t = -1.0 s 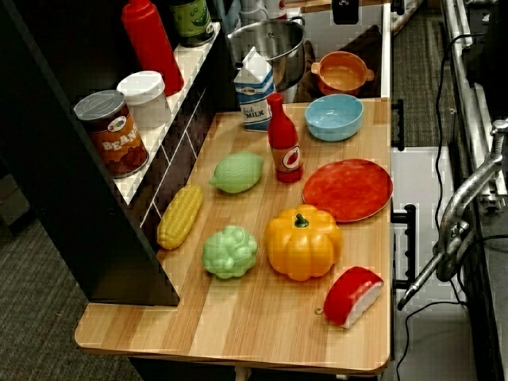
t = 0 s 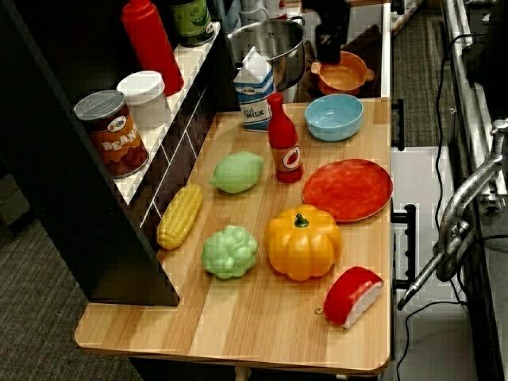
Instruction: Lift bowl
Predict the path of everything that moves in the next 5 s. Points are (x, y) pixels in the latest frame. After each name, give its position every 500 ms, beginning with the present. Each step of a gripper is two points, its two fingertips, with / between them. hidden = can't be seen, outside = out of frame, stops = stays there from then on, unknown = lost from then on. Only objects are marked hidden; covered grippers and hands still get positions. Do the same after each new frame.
light blue bowl: (334, 117) (334, 117) (334, 117) (334, 117) (334, 117) (333, 118) (329, 122) (324, 126) (321, 102) (319, 71) (317, 40)
black robot gripper: (329, 62)/(335, 41) (316, 83)/(329, 63) (321, 89)/(334, 68) (327, 97)/(336, 75) (334, 105)/(338, 82) (332, 117)/(335, 94) (327, 114)/(329, 99) (322, 112)/(323, 105) (319, 85)/(320, 80) (317, 53)/(318, 48) (314, 21)/(316, 15)

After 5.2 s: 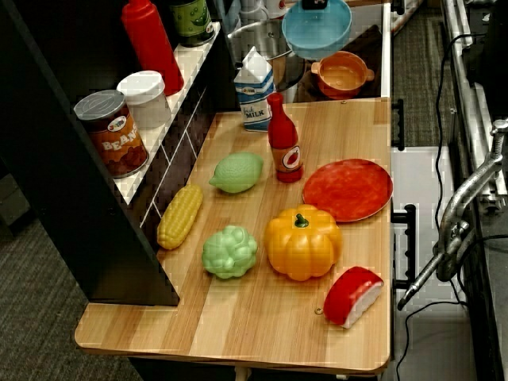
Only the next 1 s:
light blue bowl: (317, 28) (315, 19) (314, 10)

